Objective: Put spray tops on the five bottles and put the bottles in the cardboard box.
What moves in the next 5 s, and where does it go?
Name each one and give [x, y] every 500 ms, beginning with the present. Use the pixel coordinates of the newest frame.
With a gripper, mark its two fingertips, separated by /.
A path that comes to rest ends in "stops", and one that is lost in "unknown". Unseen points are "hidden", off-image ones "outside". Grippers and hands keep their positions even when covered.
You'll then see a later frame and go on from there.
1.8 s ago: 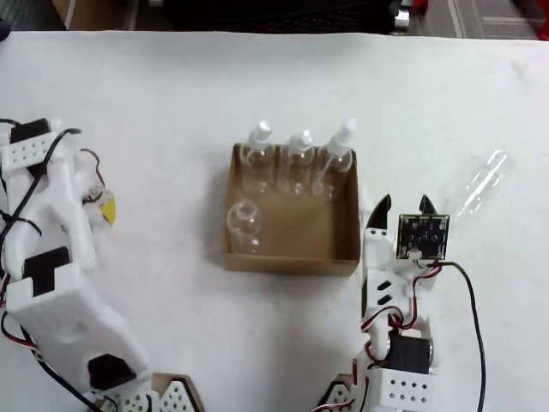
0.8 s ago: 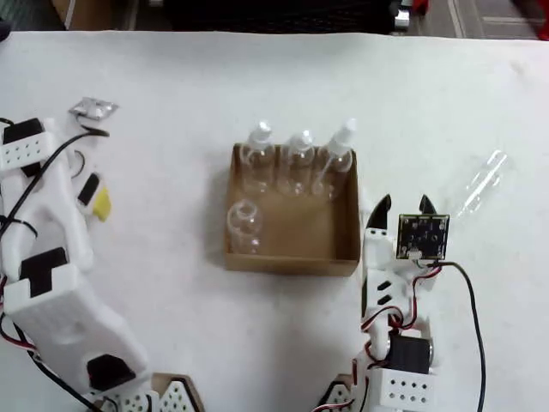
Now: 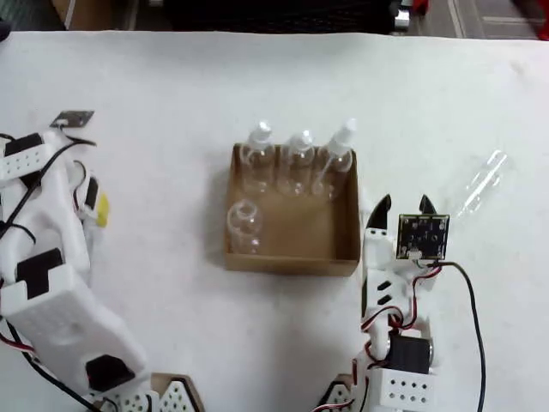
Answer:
white spray top: [89, 235] [89, 235] hidden hidden [84, 135] [148, 135] [213, 135] [225, 134] [224, 134] stops
left gripper: [74, 227]/[99, 231] [76, 228]/[99, 230] [81, 233]/[106, 232] [66, 183]/[92, 180] [70, 137]/[108, 134] [134, 128]/[171, 128] [198, 119]/[234, 121] [210, 117]/[245, 119] [209, 116]/[244, 118] stops
right gripper: [389, 195]/[425, 195] [389, 195]/[425, 195] [389, 195]/[425, 195] [389, 195]/[425, 195] [389, 195]/[425, 195] [394, 196]/[430, 197] [400, 197]/[436, 200] stops

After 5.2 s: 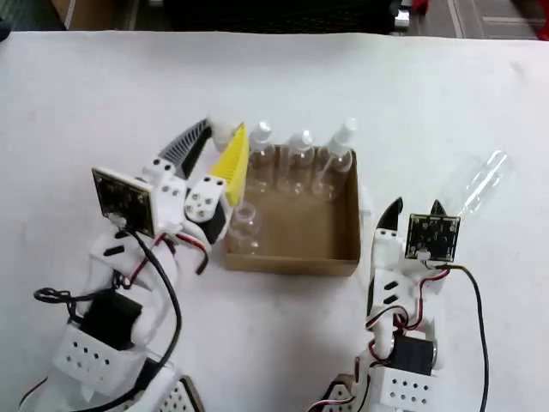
white spray top: [223, 137] [227, 139] [233, 145] [238, 160] [243, 176] [242, 188] [242, 203] stops
left gripper: [208, 119]/[244, 122] [213, 121]/[247, 124] [219, 129]/[254, 132] [224, 141]/[260, 146] [226, 152]/[265, 160] [188, 150]/[228, 152] [121, 162]/[153, 157] [109, 180]/[121, 176] [123, 181]/[130, 180] [138, 180]/[145, 179] [148, 180]/[155, 181]
right gripper: [401, 197]/[437, 200] [401, 197]/[437, 200] [401, 197]/[437, 200] [400, 197]/[436, 200] [398, 197]/[434, 199] [397, 197]/[433, 198] [397, 197]/[433, 198] [395, 197]/[431, 198] [407, 197]/[443, 200] [433, 202]/[463, 210] [449, 200]/[483, 210]

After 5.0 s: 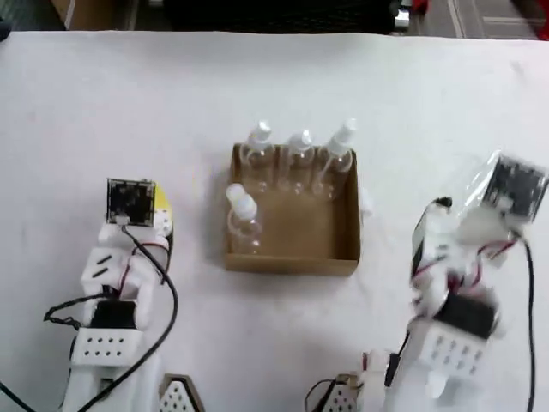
clear plastic bottle: [476, 183] [476, 183] hidden hidden hidden [454, 151] [448, 182] [439, 232] [437, 254] [446, 231] [448, 222]
right gripper: [449, 200]/[483, 210] [454, 203]/[485, 215] [449, 198]/[480, 212] [446, 198]/[472, 210] [448, 200]/[467, 210] [439, 190]/[459, 197] [443, 207]/[463, 209] [458, 249]/[478, 245] [475, 263]/[498, 253] [492, 233]/[524, 219] [494, 219]/[531, 213]

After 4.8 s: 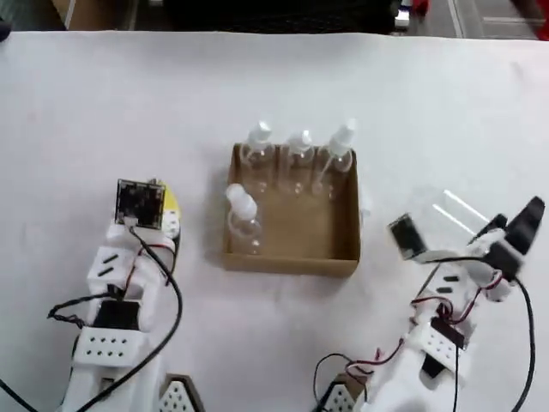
clear plastic bottle: [451, 218] [444, 228] [441, 233] [441, 233] [443, 234] [447, 235] [450, 237] [443, 241] [429, 248] [425, 246] [425, 243]
left gripper: [154, 179]/[161, 181] [154, 179]/[161, 181] [154, 179]/[161, 181] [163, 180]/[169, 182] [168, 181]/[175, 183] stops
right gripper: [503, 215]/[540, 198] [482, 224]/[516, 234] [461, 229]/[493, 248] [458, 233]/[485, 261] [463, 237]/[483, 272] [473, 238]/[488, 273] [483, 239]/[492, 274] [478, 238]/[490, 272] [466, 237]/[486, 268] [465, 236]/[482, 264] [466, 233]/[482, 259]

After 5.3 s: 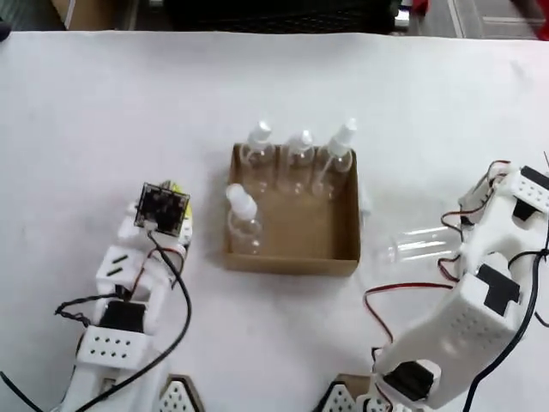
clear plastic bottle: [425, 243] [425, 240] [432, 229] [450, 208] [452, 209] [388, 220] [347, 216] [327, 209] [321, 212] [324, 217] [329, 223]
left gripper: [168, 181]/[175, 183] [168, 181]/[175, 183] [170, 183]/[177, 185] [175, 187]/[181, 189] stops
right gripper: [467, 230]/[482, 257] [466, 225]/[478, 246] [469, 209]/[481, 226] [478, 177]/[493, 192] [480, 131]/[506, 142] [398, 170]/[423, 169] [348, 178]/[371, 173] [321, 175]/[342, 169] [308, 182]/[328, 175] [313, 187]/[333, 181] [323, 192]/[341, 188]

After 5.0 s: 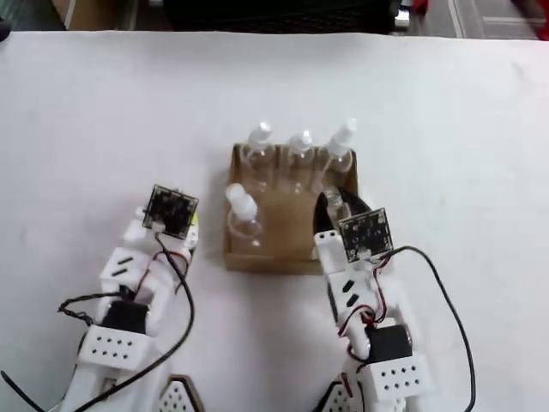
clear plastic bottle: [329, 223] [329, 224] [331, 225] [334, 232] [327, 236] [299, 226] [284, 220] stops
right gripper: [323, 192]/[341, 188] [323, 193]/[341, 189] [325, 195]/[346, 189] [336, 196]/[376, 186] [361, 197]/[403, 194] [359, 197]/[401, 193] [357, 197]/[398, 193] [326, 206]/[365, 194] [303, 223]/[334, 203] [294, 236]/[318, 211] [291, 241]/[312, 215]

